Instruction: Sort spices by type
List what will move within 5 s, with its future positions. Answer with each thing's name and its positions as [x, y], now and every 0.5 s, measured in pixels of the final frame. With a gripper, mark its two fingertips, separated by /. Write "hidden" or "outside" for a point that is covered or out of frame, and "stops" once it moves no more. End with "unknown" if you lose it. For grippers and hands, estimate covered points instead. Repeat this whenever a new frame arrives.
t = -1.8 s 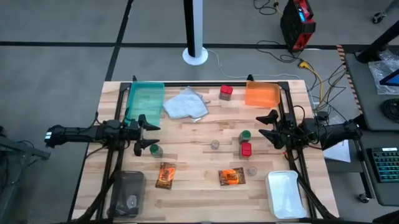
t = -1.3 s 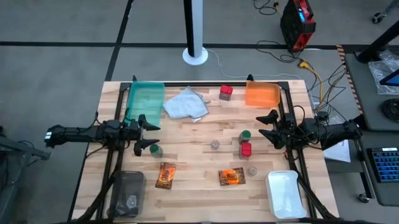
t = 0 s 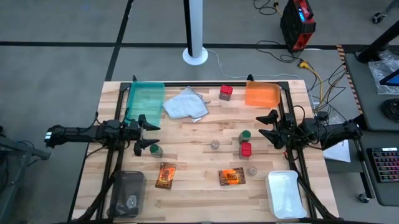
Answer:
robot's left gripper: [160, 129]/[160, 140] [160, 129]/[160, 140] [160, 129]/[160, 140] [160, 129]/[160, 140] [160, 129]/[160, 140] [160, 129]/[160, 140] [160, 129]/[160, 140] [151, 123]/[145, 133] [165, 131]/[166, 139] [159, 143]/[160, 153] [170, 147]/[170, 158]
robot's right gripper: [257, 131]/[255, 120] [257, 131]/[255, 120] [257, 131]/[255, 120] [257, 131]/[255, 120] [257, 131]/[255, 120] [257, 131]/[255, 120] [257, 131]/[255, 120] [254, 129]/[253, 116] [242, 125]/[246, 114] [244, 126]/[249, 114] [244, 127]/[249, 116]

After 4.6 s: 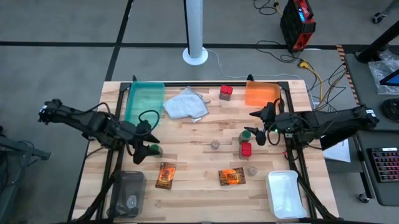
dark gray translucent container: [127, 194] [127, 194] [127, 194] [127, 194] [127, 194] [127, 194] [129, 196] [139, 202] [145, 202] stops
robot's left gripper: [160, 143]/[160, 153] [172, 153]/[171, 164] [165, 170]/[171, 178] [159, 173]/[167, 182] [156, 178]/[165, 186] [157, 178]/[167, 184] [163, 175]/[173, 180] [163, 173]/[172, 178] [163, 173]/[172, 179] [158, 189]/[166, 198] [148, 205]/[149, 206]

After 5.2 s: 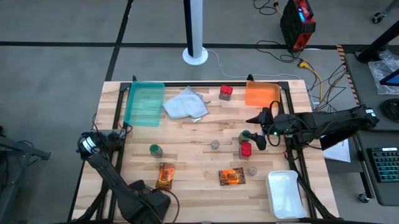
dark gray translucent container: [145, 202] [143, 202] [137, 197] [136, 195] [136, 195] [136, 195] [135, 196] stops
robot's left gripper: [144, 205]/[144, 206] [133, 194]/[133, 194] [125, 181]/[125, 181] [149, 183]/[149, 183] [170, 168]/[170, 168] [171, 178]/[171, 178] [161, 187]/[161, 187] [153, 194]/[153, 194] [137, 186]/[137, 186] [130, 179]/[130, 179] [133, 176]/[133, 176]

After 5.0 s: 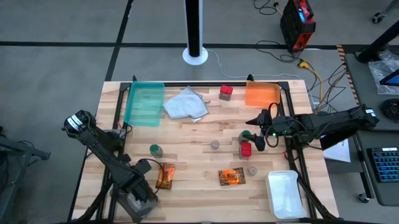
dark gray translucent container: [135, 198] [135, 198] [136, 197] [137, 196] [132, 195] [128, 194] stops
robot's left gripper: [133, 176]/[133, 176] [141, 173]/[141, 173] [165, 178]/[165, 178] [164, 195]/[164, 195] [154, 205]/[154, 205] [143, 209]/[143, 209] [149, 207]/[149, 207] [177, 190]/[177, 190] [176, 186]/[176, 186] [174, 182]/[174, 182] [169, 178]/[168, 183]
robot's right gripper: [242, 135]/[245, 123] [242, 135]/[245, 123] [242, 135]/[245, 123] [242, 135]/[245, 123] [242, 135]/[245, 123] [242, 135]/[245, 124] [242, 135]/[245, 124] [241, 135]/[244, 123] [241, 135]/[244, 123] [241, 134]/[244, 125] [238, 144]/[240, 131]

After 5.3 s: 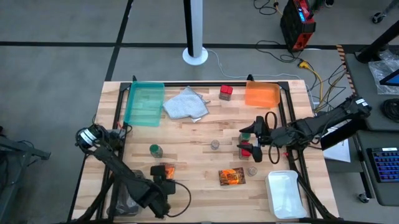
orange and brown spice packet: [166, 175] [166, 176] [166, 177] [167, 178] [169, 179] hidden [127, 192] [129, 189] [130, 192] [129, 194] [128, 195]
robot's left gripper: [167, 182]/[167, 190] [164, 180]/[164, 188] [165, 183]/[165, 188] [168, 189]/[168, 189] [169, 187]/[169, 187] [131, 210]/[131, 210] [119, 197]/[119, 197] [123, 190]/[123, 190] [124, 188]/[124, 188] [125, 187]/[126, 190] [157, 168]/[157, 172]
robot's right gripper: [237, 145]/[239, 132] [237, 145]/[239, 132] [237, 145]/[239, 132] [237, 145]/[239, 132] [237, 145]/[239, 132] [237, 146]/[239, 132] [235, 147]/[238, 133] [235, 147]/[238, 133] [235, 147]/[238, 133] [235, 147]/[238, 133] [233, 138]/[237, 126]

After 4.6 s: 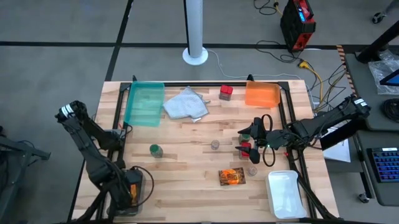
robot's left gripper: [125, 188]/[126, 191] [159, 164]/[159, 169] [164, 142]/[165, 146] [164, 139]/[165, 142] [163, 137]/[164, 141] stops
robot's right gripper: [235, 147]/[238, 133] [231, 136]/[236, 124] [219, 128]/[225, 115] [216, 136]/[222, 123] [216, 149]/[218, 136] [215, 148]/[217, 135] [213, 147]/[215, 137] [214, 146]/[215, 141] [212, 139]/[213, 132] [231, 90]/[236, 86] [253, 89]/[259, 88]

